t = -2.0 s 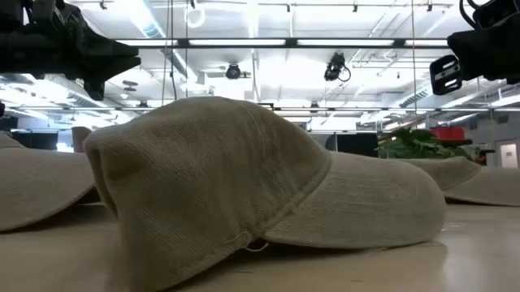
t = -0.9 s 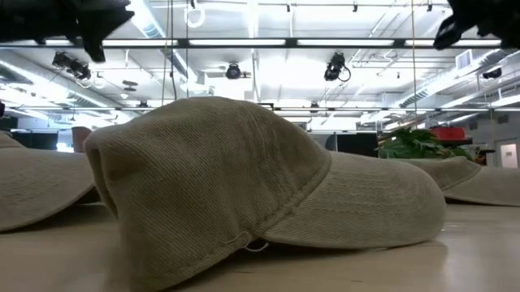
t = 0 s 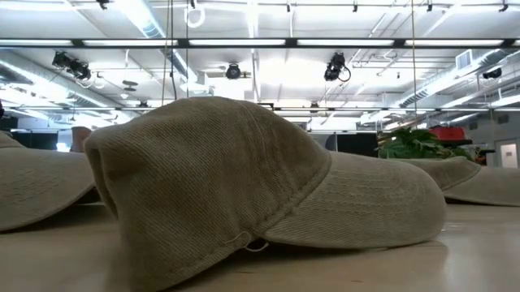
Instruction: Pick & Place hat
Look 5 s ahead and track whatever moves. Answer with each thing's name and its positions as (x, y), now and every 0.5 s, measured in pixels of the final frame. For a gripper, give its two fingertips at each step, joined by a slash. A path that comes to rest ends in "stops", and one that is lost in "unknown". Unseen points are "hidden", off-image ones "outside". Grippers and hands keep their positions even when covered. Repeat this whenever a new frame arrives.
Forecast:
beige cap: (460, 181) (460, 181) (460, 181) (460, 181) (460, 181) (460, 181) (460, 181) (460, 181) (461, 181) (441, 157) (334, 67)
robot's right gripper: outside outside outside outside outside (402, 34)/(385, 54) (423, 95)/(407, 106) (439, 169)/(419, 171) (438, 197)/(429, 197) (437, 152)/(436, 152) (320, 30)/(320, 30)

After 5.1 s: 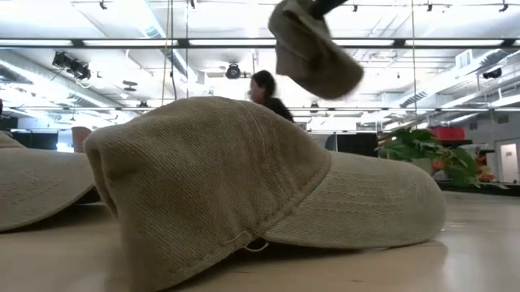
beige cap: (313, 49) (279, 90) (279, 135) hidden hidden hidden hidden hidden hidden hidden hidden
beige cap: (252, 190) (252, 190) (252, 190) (252, 190) (252, 190) (252, 190) (252, 190) (252, 190) (252, 190) (253, 190) (268, 177)
robot's left gripper: outside outside outside outside outside outside outside (173, 3)/outside (168, 40)/(157, 5) (162, 34)/outside (159, 32)/outside
robot's right gripper: (308, 23)/(307, 23) (272, 73)/(272, 73) (266, 125)/(266, 125) (267, 138)/(265, 136) (275, 142)/(269, 138) (300, 118)/(292, 112) (310, 21)/(303, 36) outside/(291, 4) (273, 20)/(277, 49) (235, 140)/(249, 151) (251, 166)/(256, 170)

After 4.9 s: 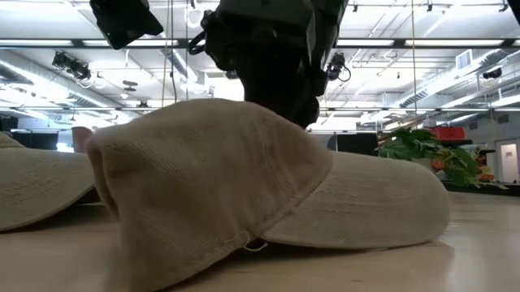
beige cap: (254, 191) (323, 120) (333, 28) (292, 58) (278, 110) (276, 143) (273, 150) stops
robot's left gripper: (160, 32)/outside (165, 24)/outside (175, 5)/outside (181, 3)/outside (185, 7)/outside (184, 8)/outside (184, 8)/outside (176, 16)/outside (77, 80)/(63, 47) (10, 132)/outside outside
robot's right gripper: (243, 163)/(254, 169) (282, 113)/(282, 114) (315, 27)/(315, 28) (285, 44)/(285, 44) (271, 97)/(271, 97) (271, 140)/(271, 140) (272, 146)/(274, 145) (276, 132)/(279, 131) (278, 76)/(281, 79) (275, 62)/(277, 67) (274, 59)/(276, 65)

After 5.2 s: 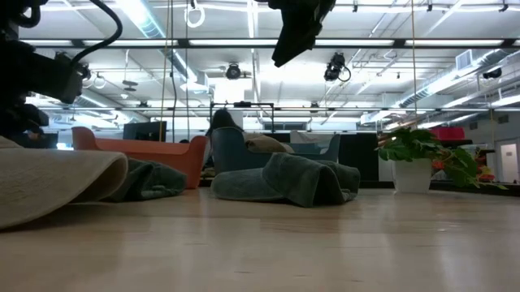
beige cap: (24, 179) (25, 175) (31, 166) (117, 127) (191, 95) (210, 89) (214, 88) (236, 101) (269, 91) (273, 93) (275, 104)
robot's left gripper: outside outside outside (107, 85)/(107, 84) (151, 60)/(151, 60) (177, 43)/(177, 42) (181, 36)/(183, 34) (192, 54)/(202, 44) (216, 2)/outside outside outside
robot's right gripper: (274, 59)/(276, 65) (273, 59)/(276, 65) (266, 44)/(269, 55) (263, 36)/(265, 54) (278, 3)/(273, 33) outside/(267, 29) (263, 31)/(263, 36) (270, 54)/(270, 55) (293, 48)/(293, 49) (315, 83)/(315, 83) (295, 67)/(295, 68)

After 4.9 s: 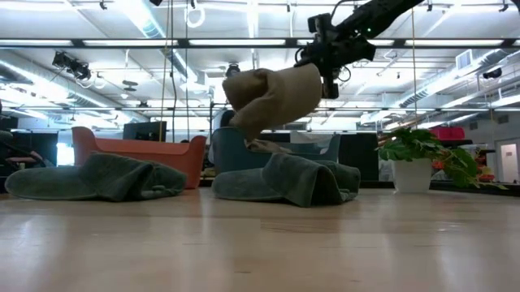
beige cap: (271, 99) (285, 122) (286, 134) (283, 141) (279, 145) stops
robot's left gripper: outside outside outside outside outside outside outside (202, 18)/(211, 0) (127, 74)/(144, 67) (85, 140)/(109, 138) (83, 172)/(107, 170)
robot's right gripper: (295, 66)/(295, 67) (306, 98)/(306, 98) (297, 111)/(299, 116) (298, 99)/(303, 109) (297, 96)/(301, 103) (290, 142)/(290, 142) (286, 160)/(286, 160) (303, 102)/(305, 103) (315, 71)/(319, 80) (315, 59)/(318, 71) (314, 58)/(319, 71)

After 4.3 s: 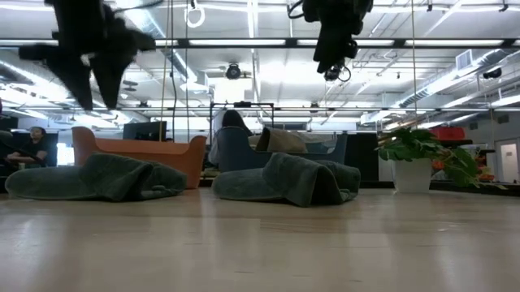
dark green cap: (99, 178) (106, 177) (112, 176) (135, 140) (147, 75) (140, 89) (144, 115) (136, 141) (131, 150) stops
orange plastic bin: (138, 161) (138, 161) (138, 161) (138, 161) (138, 161) (138, 161) (138, 161) (136, 161) (129, 161) stops
robot's left gripper: (91, 112)/(113, 111) (92, 163)/(116, 160) (89, 172)/(98, 172) (130, 132)/(131, 132) (132, 61)/(133, 60) (126, 75)/(127, 75) (135, 110)/(136, 110) (121, 133)/(122, 133) (109, 143)/(115, 143) (110, 136)/(125, 137) (151, 93)/(163, 90)
robot's right gripper: (315, 61)/(318, 73) (314, 59)/(318, 71) (314, 58)/(318, 70) (314, 58)/(318, 70) (314, 58)/(318, 70) (315, 51)/(318, 64) (319, 42)/(320, 57) (320, 39)/(320, 55) (320, 39)/(320, 55) (320, 39)/(321, 55) (332, 33)/(328, 51)

